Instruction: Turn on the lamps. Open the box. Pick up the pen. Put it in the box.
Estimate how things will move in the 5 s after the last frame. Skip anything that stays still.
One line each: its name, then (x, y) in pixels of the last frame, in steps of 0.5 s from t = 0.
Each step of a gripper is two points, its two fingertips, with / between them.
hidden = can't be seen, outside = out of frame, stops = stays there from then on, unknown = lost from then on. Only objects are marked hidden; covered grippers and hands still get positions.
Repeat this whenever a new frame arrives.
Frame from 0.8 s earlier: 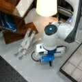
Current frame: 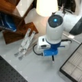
black pen with silver tip: (52, 54) (58, 49) (64, 46) (70, 48) (76, 52) (78, 57) (80, 62) (81, 65) (81, 66) stops
gripper: (52, 53)/(53, 52) (58, 47)/(59, 47) (63, 43)/(65, 44) (72, 46)/(74, 47) (76, 49)/(78, 50) outside outside outside outside (79, 58)/outside (77, 54)/outside

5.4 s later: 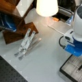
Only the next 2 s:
gripper: (74, 51)/outside (64, 45)/(77, 51) (56, 37)/(67, 43) (49, 33)/(59, 38) (49, 33)/(59, 39)

